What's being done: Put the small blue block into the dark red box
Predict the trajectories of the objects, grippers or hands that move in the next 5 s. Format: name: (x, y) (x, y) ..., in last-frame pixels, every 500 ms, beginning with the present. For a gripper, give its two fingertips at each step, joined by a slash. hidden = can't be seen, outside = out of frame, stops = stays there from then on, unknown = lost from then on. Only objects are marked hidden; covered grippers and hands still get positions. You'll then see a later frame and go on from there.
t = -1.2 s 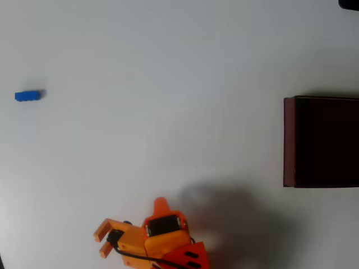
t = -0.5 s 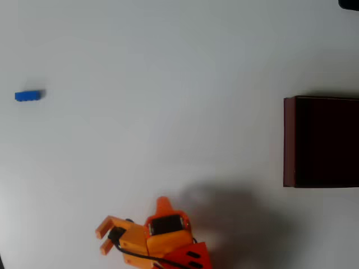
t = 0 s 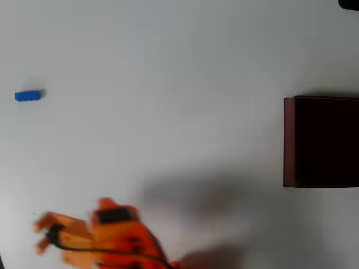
gripper: (98, 205)/(98, 205) (17, 165)/(17, 163) (1, 127)/outside (26, 110)/(26, 90) (24, 104)/(24, 83) (18, 108)/(19, 86) (18, 109)/(18, 87) (22, 103)/(23, 81) (24, 106)/(26, 83) (31, 113)/(33, 90) (29, 109)/(30, 94)

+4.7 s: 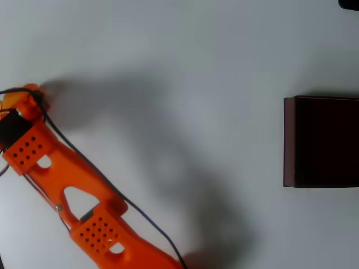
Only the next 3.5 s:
gripper: (33, 114)/(35, 92) (29, 109)/(30, 105) (54, 103)/(55, 99) (180, 99)/(182, 95) (315, 130)/(318, 127) (321, 141)/(334, 130) (255, 155)/(255, 155) (145, 176)/(145, 176)

